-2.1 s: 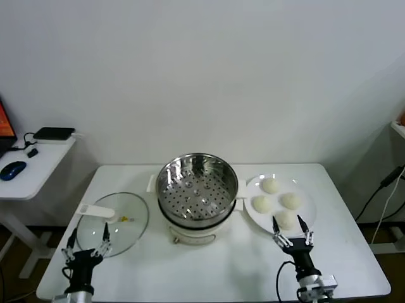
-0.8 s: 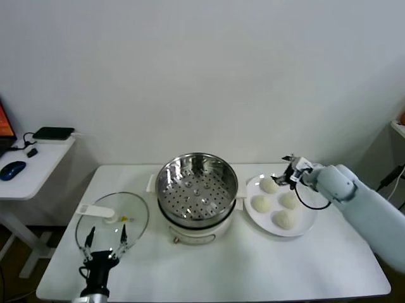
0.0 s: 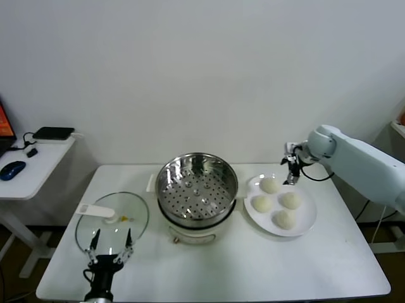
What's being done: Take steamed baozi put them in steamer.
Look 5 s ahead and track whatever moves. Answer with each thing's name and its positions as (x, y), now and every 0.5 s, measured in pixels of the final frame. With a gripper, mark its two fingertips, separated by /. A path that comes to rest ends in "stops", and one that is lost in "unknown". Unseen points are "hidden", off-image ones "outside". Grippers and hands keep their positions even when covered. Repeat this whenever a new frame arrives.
white steamed baozi: (270, 185) (270, 185) (270, 185) (269, 185) (267, 180) (261, 158) (228, 141) (206, 153) (202, 165) (201, 171) (201, 173)
robot's right gripper: (283, 165)/(284, 184) (279, 172)/(280, 191) (274, 174)/(274, 192) (273, 176)/(273, 193) (273, 176)/(273, 188) (264, 150)/(267, 163) (225, 127)/(233, 142) (199, 144)/(213, 156) (197, 158)/(212, 166) (193, 163)/(208, 171) (191, 155)/(210, 167)

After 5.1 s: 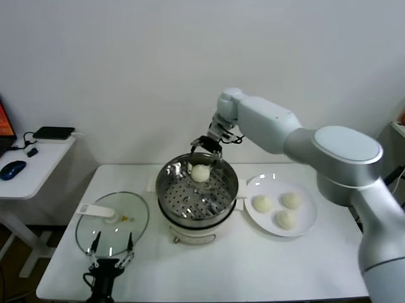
white steamed baozi: (261, 204) (261, 204) (261, 204) (261, 204) (261, 204) (261, 204) (260, 203) (250, 189) (237, 172) (221, 166) (198, 177)
robot's right gripper: (193, 150)/(212, 164) (237, 144)/(245, 164) (263, 174)/(269, 194) (269, 188)/(275, 207) (265, 190)/(269, 209) (264, 192)/(268, 210) (262, 193)/(265, 208) (267, 182)/(270, 197) (254, 157)/(258, 173) (213, 152)/(216, 169) (190, 167)/(193, 184)

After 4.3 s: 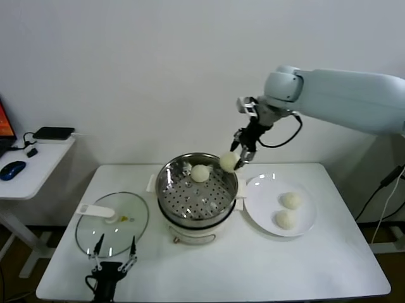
white steamed baozi: (230, 162) (207, 173) (184, 184) (182, 187) stops
white steamed baozi: (285, 220) (285, 220) (285, 220) (285, 220) (285, 220) (285, 220) (285, 220) (285, 220) (285, 220) (285, 219) (281, 211)
robot's right gripper: (231, 151)/(234, 168) (196, 160)/(199, 178) (187, 174)/(189, 191) (182, 177)/(184, 193) (185, 169)/(188, 190) (235, 157)/(243, 177) (281, 177)/(291, 197) (286, 198)/(296, 218) (284, 206)/(293, 225) (284, 208)/(292, 226) (283, 206)/(290, 219)

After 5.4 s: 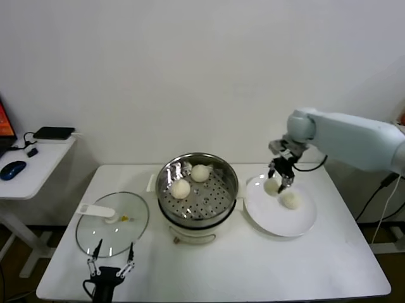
white steamed baozi: (273, 186) (237, 170) (209, 192) (195, 205) stops
white steamed baozi: (290, 201) (290, 201) (290, 201) (290, 201) (290, 201) (290, 201) (290, 201) (290, 201) (290, 200) (288, 196) (284, 181)
robot's right gripper: (270, 179)/(279, 192) (231, 163)/(247, 174) (201, 188)/(220, 194) (188, 201)/(206, 206) (195, 182)/(218, 191) (264, 168)/(285, 183) (291, 175)/(305, 194) (290, 183)/(300, 201) (291, 188)/(298, 206) (292, 190)/(298, 205) (292, 180)/(298, 194)

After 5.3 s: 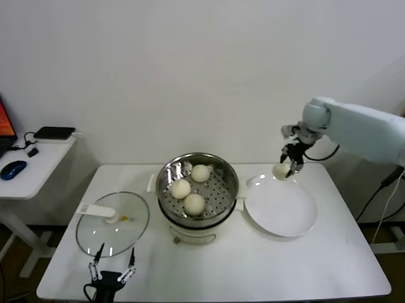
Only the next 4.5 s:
white steamed baozi: (282, 171) (259, 176) (236, 180) (217, 185) (215, 190) stops
robot's left gripper: (103, 241)/(132, 245) (104, 238)/(133, 242) (101, 238)/(131, 241) (101, 237)/(130, 241) (101, 237)/(130, 241) (100, 236)/(130, 240) (101, 233)/(130, 237) (99, 234)/(129, 236) stops
robot's right gripper: (283, 163)/(289, 177) (250, 145)/(255, 161) (227, 157)/(231, 172) (220, 174)/(225, 189) (216, 175)/(222, 194) (223, 153)/(227, 174) (235, 123)/(227, 144) (256, 129)/(237, 144) (282, 167)/(257, 173) (299, 214)/(272, 214)

